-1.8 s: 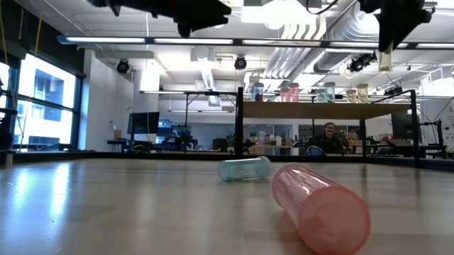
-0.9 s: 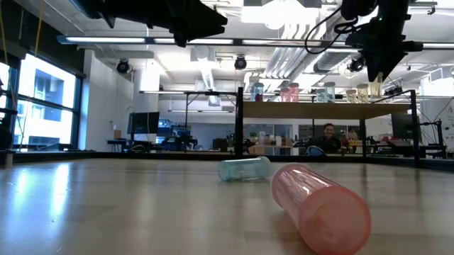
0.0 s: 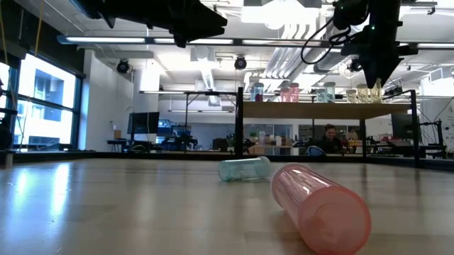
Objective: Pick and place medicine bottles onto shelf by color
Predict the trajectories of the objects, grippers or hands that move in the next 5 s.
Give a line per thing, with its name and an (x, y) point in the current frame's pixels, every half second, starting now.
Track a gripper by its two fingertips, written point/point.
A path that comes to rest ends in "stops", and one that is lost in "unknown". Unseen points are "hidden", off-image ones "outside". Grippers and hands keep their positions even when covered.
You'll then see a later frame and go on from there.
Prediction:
robot's left gripper: (224, 30)/(227, 24) (224, 30)/(227, 24) (224, 30)/(227, 24) (224, 30)/(227, 23) (224, 30)/(227, 23) (224, 30)/(227, 23) (224, 30)/(227, 23) (224, 31)/(227, 23) (224, 31)/(227, 23) (223, 35)/(226, 28) (220, 47)/(221, 38)
robot's right gripper: (372, 89)/(379, 89) (371, 89)/(378, 89) (370, 89)/(377, 89) (370, 89)/(377, 90) (370, 89)/(377, 90) (371, 89)/(378, 90) (372, 90)/(381, 90) (371, 90)/(385, 89) (373, 82)/(386, 82) (361, 71)/(373, 75) (356, 44)/(365, 55)

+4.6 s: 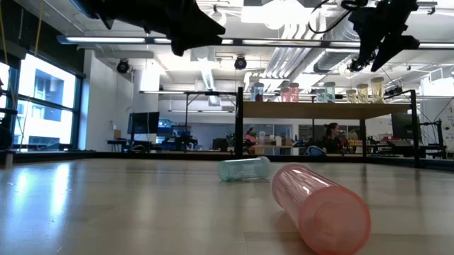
blue medicine bottle: hidden hidden hidden hidden hidden hidden hidden hidden hidden (421, 121) (351, 82)
robot's left gripper: (222, 39)/(225, 31) (221, 48)/(221, 38) (223, 71)/(221, 60) (223, 75)/(221, 64) (223, 78)/(223, 69) (223, 78)/(223, 69) (223, 78)/(224, 69) (223, 79)/(224, 69) (223, 79)/(224, 69) (222, 78)/(221, 67) (220, 73)/(214, 57)
robot's right gripper: (361, 67)/(372, 73) (356, 43)/(365, 53) (348, 33)/(355, 43) (362, 45)/(373, 56) (429, 70)/(447, 81) outside outside outside outside outside (348, 67)/(350, 74)

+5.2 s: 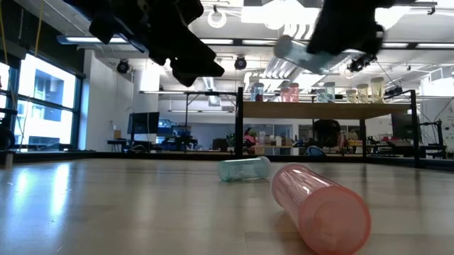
blue medicine bottle: (304, 55) (260, 60) (256, 52) (251, 45) (247, 37) (246, 39) (244, 43) (242, 47) (240, 52) (246, 58) (253, 65)
robot's left gripper: (221, 72)/(214, 59) (240, 44)/(231, 26) (241, 49)/(235, 30) (243, 38)/(236, 16) (243, 40)/(237, 18) (242, 36)/(239, 23) (242, 35)/(239, 24) (241, 47)/(240, 38) (238, 46)/(238, 40) (232, 38)/(234, 34) (248, 59)/(250, 56)
robot's right gripper: (310, 56)/(312, 62) (266, 62)/(268, 67) (255, 51)/(256, 57) (251, 47)/(253, 52) (253, 38)/(255, 42) (254, 40)/(255, 43) (253, 41)/(255, 45) (252, 10)/(256, 22) (268, 4)/(271, 6) (280, 32)/(286, 30) (300, 19)/(306, 18)

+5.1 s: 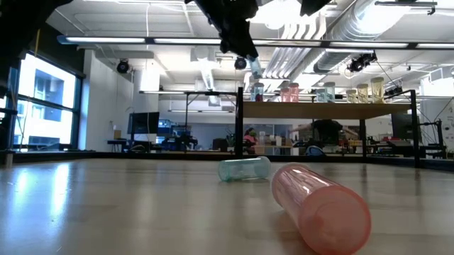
blue medicine bottle: (254, 67) (257, 78) (259, 89) (260, 89) (263, 89) stops
robot's left gripper: (252, 59)/(254, 56) (257, 76)/(259, 73) (259, 82)/(261, 79) (259, 82)/(261, 79) (259, 84)/(262, 81) (256, 83)/(259, 81) (245, 62)/(249, 58) (242, 77)/(242, 72) (226, 99)/(224, 94) (213, 106)/(211, 103) (206, 116)/(205, 113)
robot's right gripper: (302, 17)/(308, 17) (306, 18)/(313, 18) (307, 19)/(314, 18) (307, 19)/(313, 19) (307, 19)/(313, 19) (309, 20)/(315, 20) (309, 20)/(314, 21) (330, 37)/(333, 40) (336, 52)/(338, 55) (331, 70)/(332, 75) (310, 43)/(310, 52)

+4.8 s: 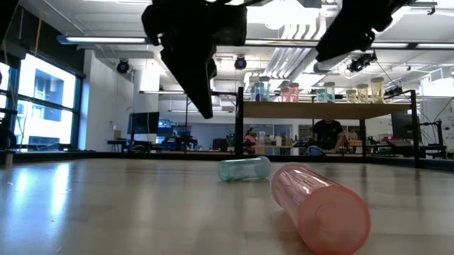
green medicine bottle: (244, 169) (244, 169) (244, 169) (250, 169) (252, 169) (267, 167) (332, 104) (351, 69) (357, 45) (360, 30) (360, 28)
robot's left gripper: (208, 116)/(206, 113) (209, 115)/(209, 111) (233, 131)/(240, 123) (237, 159)/(246, 157) (236, 178)/(243, 181) (245, 176)/(247, 177) (329, 117)/(334, 113) (362, 52)/(367, 46) (360, 40)/(367, 34) (357, 43)/(363, 37) (356, 44)/(364, 37)
robot's right gripper: (316, 52)/(317, 61) (310, 44)/(310, 53) (313, 48)/(312, 56) (313, 47)/(312, 55) (313, 47)/(312, 55) (330, 6)/(324, 22) outside outside/(352, 8) (370, 4)/(355, 19) (368, 14)/(355, 27) (365, 17)/(357, 25)

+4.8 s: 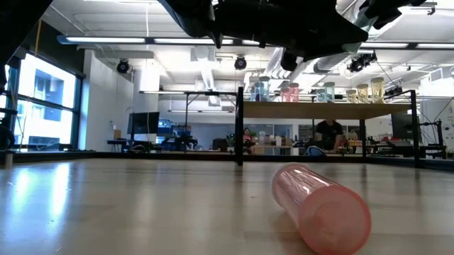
green medicine bottle: (360, 30) (359, 26) (350, 16) (342, 18) (342, 45) (343, 71) (342, 85) (338, 89) stops
robot's left gripper: (356, 43)/(364, 37) (351, 54)/(361, 47) (319, 55)/(329, 48) (289, 70)/(296, 63) (256, 70)/(260, 60) (255, 71)/(259, 61) (255, 70)/(259, 61) (255, 71)/(259, 61) (254, 73)/(258, 63) stops
robot's right gripper: (366, 17)/(358, 25) (362, 18)/(355, 26) (349, 3)/(345, 10) (343, 6)/(345, 10) (342, 39)/(344, 42) (339, 67)/(343, 69) (336, 81)/(340, 82) (333, 84)/(337, 85) stops

